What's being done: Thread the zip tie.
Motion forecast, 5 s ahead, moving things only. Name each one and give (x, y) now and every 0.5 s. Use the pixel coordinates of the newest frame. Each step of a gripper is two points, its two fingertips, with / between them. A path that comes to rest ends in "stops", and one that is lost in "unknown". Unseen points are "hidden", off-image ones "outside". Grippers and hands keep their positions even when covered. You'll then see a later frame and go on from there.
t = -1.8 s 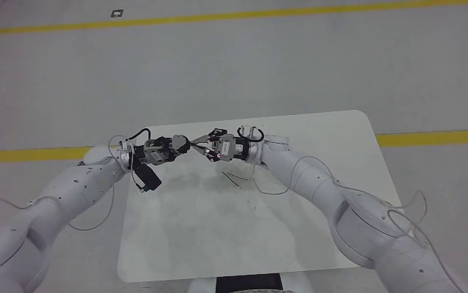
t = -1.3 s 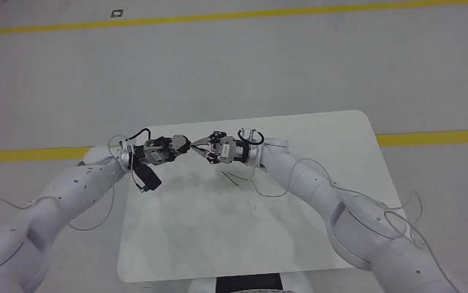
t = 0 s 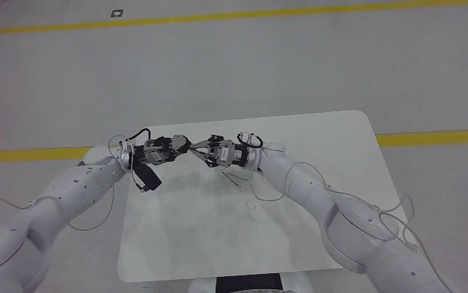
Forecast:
black zip tie: (181, 146) (181, 146) (181, 146) (181, 146) (181, 146) (181, 146) (180, 144) (176, 138) (175, 136) (176, 138) (177, 139)
robot's left gripper: (191, 145)/(191, 145) (191, 145)/(191, 145) (191, 145)/(191, 145) (191, 145)/(191, 145) (191, 145)/(191, 145) (191, 145)/(191, 145) (191, 145)/(191, 145) (184, 135)/(184, 135) (183, 134)/(184, 134) (186, 140)/(187, 140) (188, 139)/(188, 139)
robot's right gripper: (189, 147)/(189, 147) (190, 144)/(189, 144) (189, 143)/(189, 144) (194, 138)/(194, 138) stops

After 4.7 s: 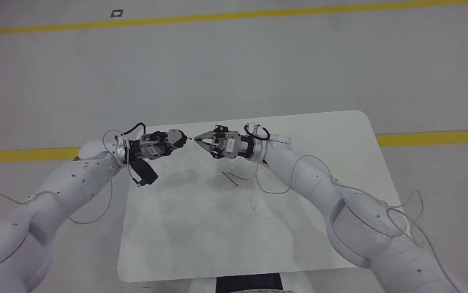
black zip tie: (199, 139) (196, 138) (194, 138) (191, 137) stops

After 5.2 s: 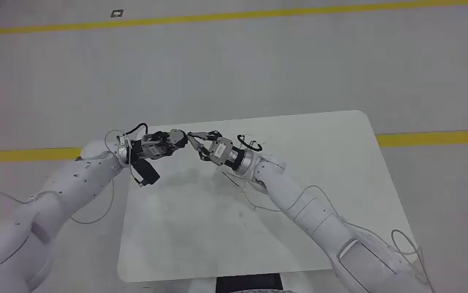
robot's right gripper: (188, 133)/(187, 134) (188, 134)/(188, 134) (189, 135)/(188, 136) (189, 133)/(188, 134) (190, 131)/(190, 131) (190, 132)/(190, 132) (189, 134)/(189, 134) (195, 125)/(185, 141) (204, 118)/(189, 145) (224, 111)/(202, 150) (228, 109)/(203, 150)

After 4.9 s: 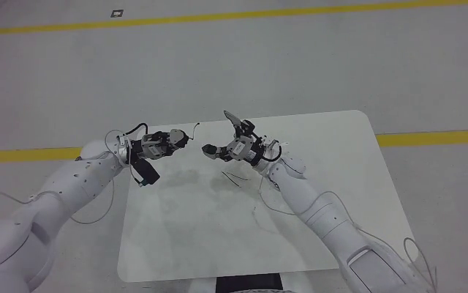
black zip tie: (178, 139) (178, 139) (178, 139) (178, 138) (177, 134) (177, 130) (180, 125) (187, 117) (189, 113) stops
black zip tie: (195, 129) (195, 129) (195, 129) (193, 127) (190, 121) (187, 115) (189, 108) (195, 99) (197, 95) stops
robot's left gripper: (188, 139)/(189, 139) (188, 139)/(189, 139) (188, 139)/(189, 139) (188, 139)/(189, 139) (189, 136)/(189, 136) (185, 128)/(185, 129) (189, 119)/(190, 119) (195, 116)/(195, 116) (200, 110)/(200, 111) (199, 106)/(199, 106) (199, 106)/(199, 106)
robot's right gripper: (228, 109)/(203, 150) (223, 120)/(214, 143) (218, 123)/(217, 136) (197, 151)/(219, 133) (200, 152)/(223, 132) (205, 149)/(230, 129) (201, 148)/(231, 121) (199, 143)/(232, 112) (198, 137)/(234, 103) (197, 132)/(233, 98) (205, 112)/(208, 109)

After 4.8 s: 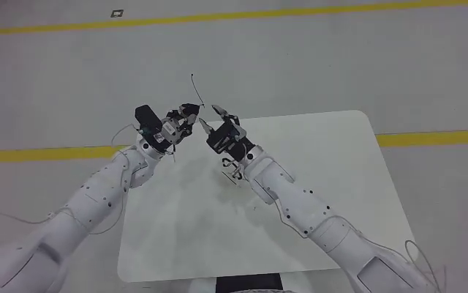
black zip tie: (197, 92) (197, 92) (197, 92) (196, 92) (195, 95) (199, 99) (203, 103) (201, 99) (201, 99) (202, 100) (204, 104)
robot's right gripper: (198, 122)/(216, 104) (203, 111)/(207, 108) (203, 109)/(207, 105) (203, 107)/(206, 105) (206, 107)/(207, 106) (209, 110)/(210, 110) (211, 114)/(211, 113) (200, 121)/(218, 104) (201, 114)/(211, 104) (205, 107)/(206, 107) (210, 109)/(210, 109)

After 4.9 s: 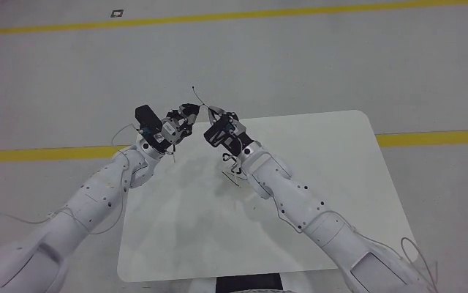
black zip tie: (203, 103) (206, 106) (210, 108) (214, 109) (219, 110) (221, 111) (224, 112) (223, 114) (220, 117) (217, 121) (217, 121)
robot's right gripper: (209, 108)/(209, 108) (213, 111)/(213, 110) (217, 112)/(217, 112) (221, 112)/(222, 112) (226, 113)/(227, 112) (229, 113)/(229, 113) (231, 114)/(232, 114) (236, 115)/(237, 115) (229, 126)/(256, 107) (229, 135)/(268, 105) (238, 127)/(279, 101)

